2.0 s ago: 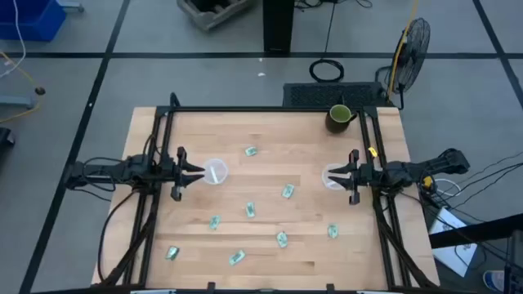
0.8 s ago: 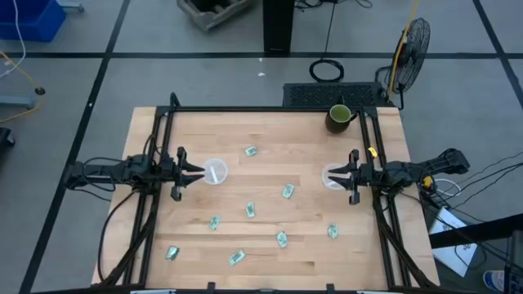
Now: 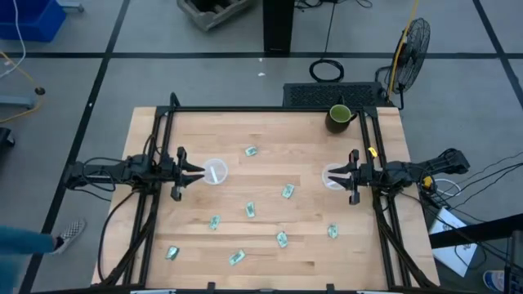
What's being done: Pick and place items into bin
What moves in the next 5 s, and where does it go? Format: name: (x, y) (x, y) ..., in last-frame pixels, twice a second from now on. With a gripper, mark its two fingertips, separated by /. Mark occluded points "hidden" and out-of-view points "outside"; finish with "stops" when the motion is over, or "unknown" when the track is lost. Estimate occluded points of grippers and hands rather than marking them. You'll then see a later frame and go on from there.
robot's left gripper: (205, 170)/(204, 176) (205, 170)/(204, 176) (205, 170)/(204, 176) (205, 170)/(204, 176) (205, 170)/(204, 176) (204, 169)/(204, 175) (203, 168)/(203, 173) (202, 165)/(202, 171) (203, 165)/(202, 170) (202, 162)/(202, 167) (199, 153)/(200, 158)
robot's right gripper: (328, 177)/(328, 173) (328, 177)/(328, 173) (328, 177)/(328, 173) (328, 177)/(328, 173) (328, 177)/(328, 173) (328, 177)/(328, 173) (328, 177)/(328, 173) (328, 177)/(328, 173) (329, 176)/(329, 171) (336, 166)/(337, 161) (322, 159)/(323, 154)

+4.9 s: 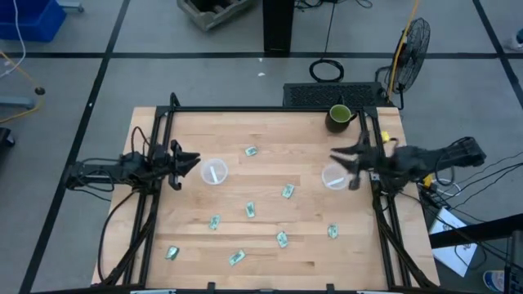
green wrapped candy: (288, 191) (288, 191) (288, 191) (288, 191) (285, 190) (282, 189) (281, 189) (281, 188) (290, 179) hidden hidden
robot's left gripper: (200, 155)/(200, 159) (197, 140)/(199, 145) (210, 143)/(212, 149) (211, 142)/(213, 148) (217, 140)/(219, 145) (218, 132)/(220, 137) stops
robot's right gripper: (330, 155)/(331, 150) (293, 181)/(294, 177) (287, 190)/(288, 183) (290, 187)/(292, 180) (287, 191)/(289, 184) (288, 185)/(288, 185) (280, 185)/(281, 181) (278, 187)/(280, 180) (282, 179)/(282, 179) (323, 164)/(323, 164) (333, 172)/(333, 172)

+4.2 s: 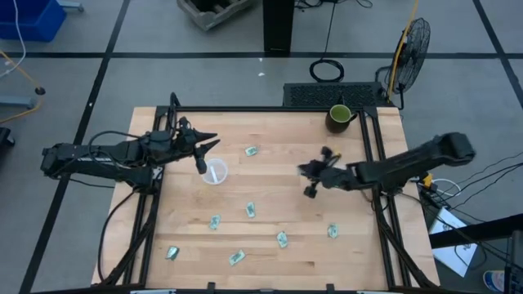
robot's left gripper: (218, 134)/(220, 139) (217, 135)/(220, 140) (217, 134)/(220, 140) (218, 134)/(220, 139) (220, 136)/(222, 141) (246, 143)/(248, 147) (255, 146)/(257, 150) (251, 149)/(252, 152) (251, 148)/(251, 148) (250, 149)/(251, 151) (248, 146)/(250, 149)
robot's right gripper: (300, 165)/(300, 165) (327, 170)/(327, 170) (331, 176)/(332, 175) (327, 178)/(329, 174) (313, 173)/(314, 168) (311, 168)/(312, 162) stops

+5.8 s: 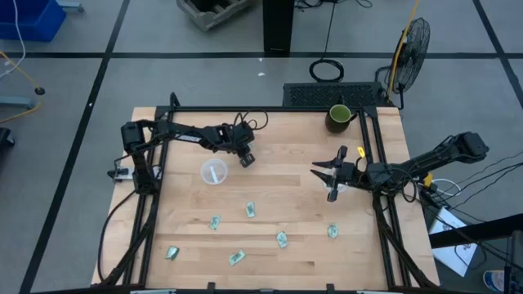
robot's left gripper: (246, 145)/(249, 149) (247, 146)/(247, 147) (245, 146)/(247, 150) (246, 141)/(246, 141) (216, 165)/(216, 165) (209, 171)/(210, 173) (218, 167)/(219, 169) (240, 179)/(240, 182) (249, 196)/(249, 199) (254, 201)/(253, 204) (254, 202)/(253, 205)
robot's right gripper: (311, 169)/(312, 163) (311, 169)/(312, 163) (311, 169)/(312, 163) (311, 169)/(312, 163) (311, 169)/(312, 164) (311, 169)/(312, 164) (310, 176)/(311, 170) (298, 183)/(299, 175) stops

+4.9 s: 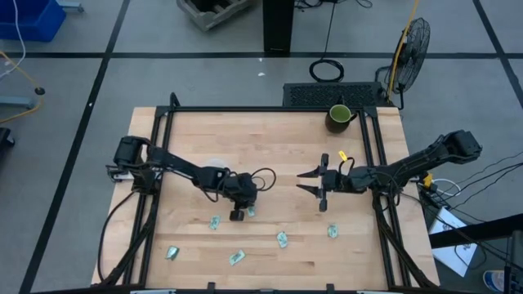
green wrapped candy: (250, 210) (250, 210) (248, 210) (249, 201) (230, 177) (217, 172) (216, 174) (216, 174) (216, 174) hidden hidden
robot's left gripper: (254, 203)/(253, 206) (256, 197)/(254, 205) (252, 198)/(251, 206) (253, 198)/(253, 199) (234, 170)/(234, 171) (216, 168)/(216, 168) (213, 170)/(213, 170) (212, 168)/(213, 172) (217, 164)/(218, 166) (225, 159)/(226, 162) (225, 159)/(226, 161)
robot's right gripper: (296, 184)/(297, 176) (296, 184)/(297, 176) (296, 184)/(297, 176) (296, 184)/(297, 176) (296, 184)/(297, 177) (296, 184)/(297, 177) (296, 184)/(297, 177) (296, 184)/(297, 177) (295, 187)/(295, 180) (317, 227)/(317, 221) (333, 228)/(335, 223)

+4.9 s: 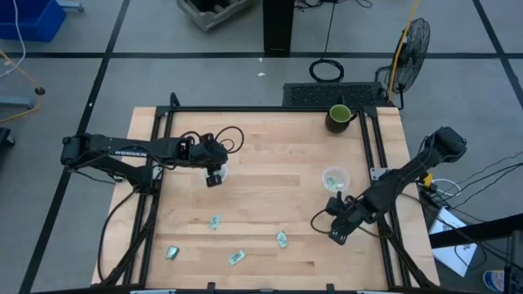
robot's left gripper: (225, 159)/(226, 161) (225, 159)/(226, 161) (225, 159)/(226, 161) (226, 159)/(227, 161) (228, 158)/(228, 161) (228, 158)/(228, 161) (228, 158)/(228, 161) (230, 162)/(230, 164) (220, 206)/(219, 208) (203, 218)/(204, 221) (207, 216)/(209, 220)
robot's right gripper: (332, 229)/(335, 224) (331, 229)/(334, 223) (333, 227)/(334, 226) (307, 196)/(307, 196) (329, 173)/(329, 173) (335, 173)/(335, 173) (333, 175)/(335, 173) (306, 170)/(307, 168) (284, 196)/(284, 193) (282, 191)/(282, 188) (282, 191)/(282, 188)

